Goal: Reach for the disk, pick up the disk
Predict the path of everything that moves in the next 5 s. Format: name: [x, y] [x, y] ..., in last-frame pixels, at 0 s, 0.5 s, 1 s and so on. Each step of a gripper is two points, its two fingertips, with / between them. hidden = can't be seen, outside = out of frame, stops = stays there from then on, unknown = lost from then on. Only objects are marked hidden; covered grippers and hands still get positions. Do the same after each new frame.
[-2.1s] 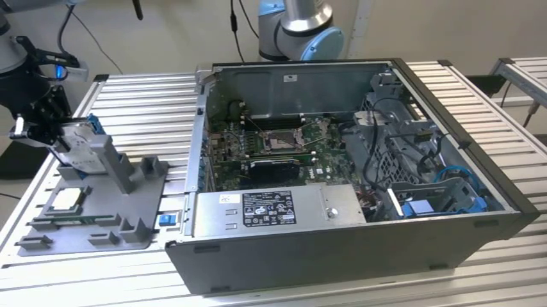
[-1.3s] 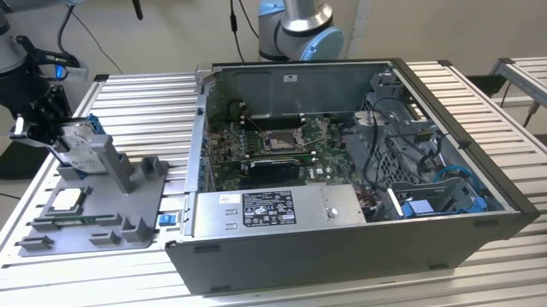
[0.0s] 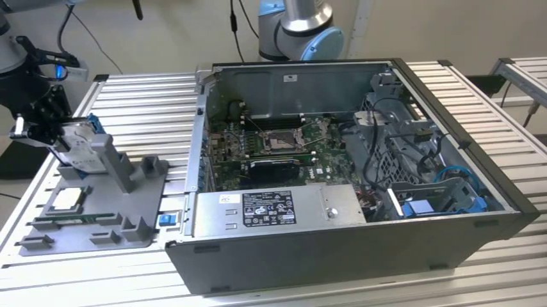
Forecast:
hard disk in blue caddy: [82, 148] [82, 148] [82, 148] [82, 148] [81, 147] [79, 143] [76, 139] [75, 136] [74, 134] [72, 132] [70, 130]
gripper: [70, 151]/[70, 151] [71, 151]/[71, 151] [71, 151]/[71, 151] [71, 150]/[71, 150] [70, 150]/[70, 150] [67, 146]/[67, 146] [64, 142]/[64, 142] [62, 139]/[62, 139] [61, 137]/[61, 137] [60, 135]/[60, 135] [58, 133]/[58, 133]

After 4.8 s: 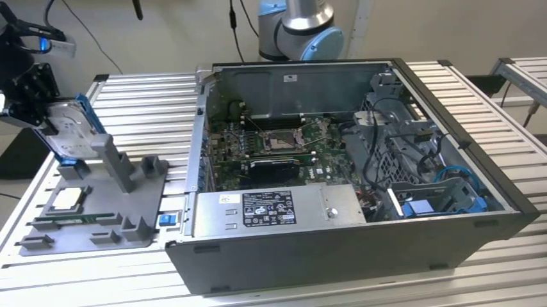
hard disk in blue caddy: [71, 130] [70, 129] [69, 127] [67, 125] [66, 123] [65, 121] [64, 120] [63, 118] [61, 116] [60, 114] [59, 112]
gripper: [59, 134]/[59, 134] [57, 132]/[57, 132] [56, 131]/[56, 131] [55, 129]/[55, 129] [53, 127]/[53, 127] [52, 125]/[52, 125] [50, 123]/[50, 123] [49, 122]/[49, 122] [48, 119]/[48, 119] [46, 117]/[46, 117] [45, 115]/[45, 115]

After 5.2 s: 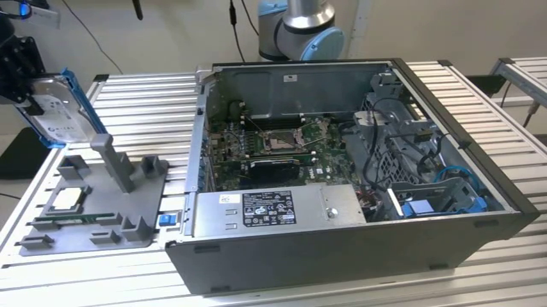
hard disk in blue caddy: [58, 111] [56, 107] [53, 102] [50, 98] [46, 93] [45, 90] [43, 88] [42, 85] [40, 83] [38, 80] [36, 76]
gripper: [44, 114]/[44, 114] [43, 112]/[43, 112] [39, 107]/[39, 107] [35, 102]/[35, 102] [32, 98]/[32, 98] [29, 94]/[29, 94] [26, 89]/[26, 89] [24, 88]/[24, 88] [24, 88]/[24, 88] [23, 86]/[23, 86] [20, 82]/[20, 82]

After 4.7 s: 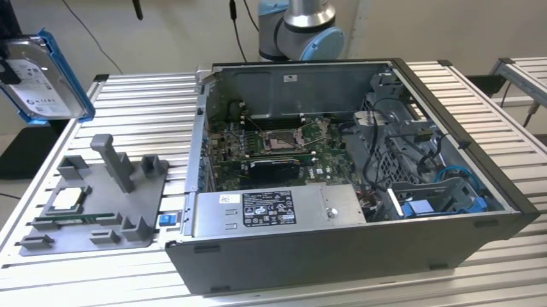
hard disk in blue caddy: [38, 78] [35, 75] [32, 70] [28, 64] [24, 58] [21, 53] [18, 47] [14, 41] [11, 36] [8, 32] [7, 29]
gripper: [22, 84]/[22, 84] [19, 80]/[19, 80] [15, 75]/[15, 75] [11, 69]/[11, 69] [7, 63]/[7, 63] [2, 57]/[2, 57] outside outside outside outside outside

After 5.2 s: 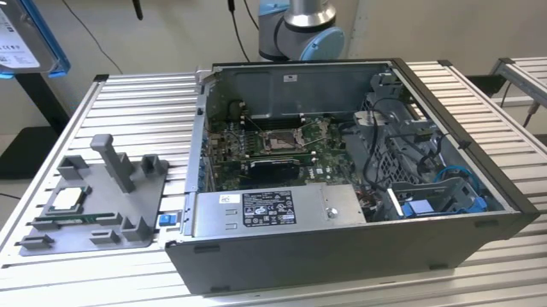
hard disk in blue caddy: [7, 27] [6, 23] [5, 19] [3, 15] [3, 15] [3, 15] [3, 15] [4, 15] [6, 14] [8, 13] [12, 12]

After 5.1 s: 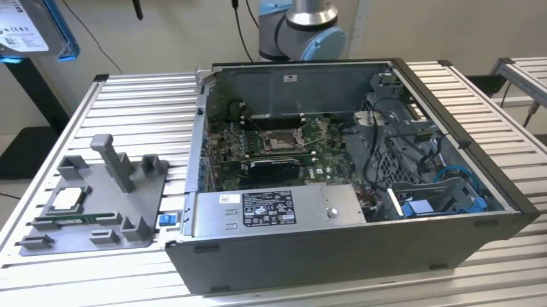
hard disk in blue caddy: [13, 12] [18, 11] [24, 11] [30, 10] [37, 10] [43, 10] [50, 9] [59, 9] [68, 9] [78, 9] [86, 9]
gripper: outside outside [2, 5]/[2, 5] [8, 5]/[8, 5] [15, 4]/[15, 4] [24, 4]/[24, 4] [34, 4]/[34, 4] [43, 3]/[43, 3] [53, 3]/[53, 3] [62, 3]/[62, 3] [72, 2]/[72, 2]

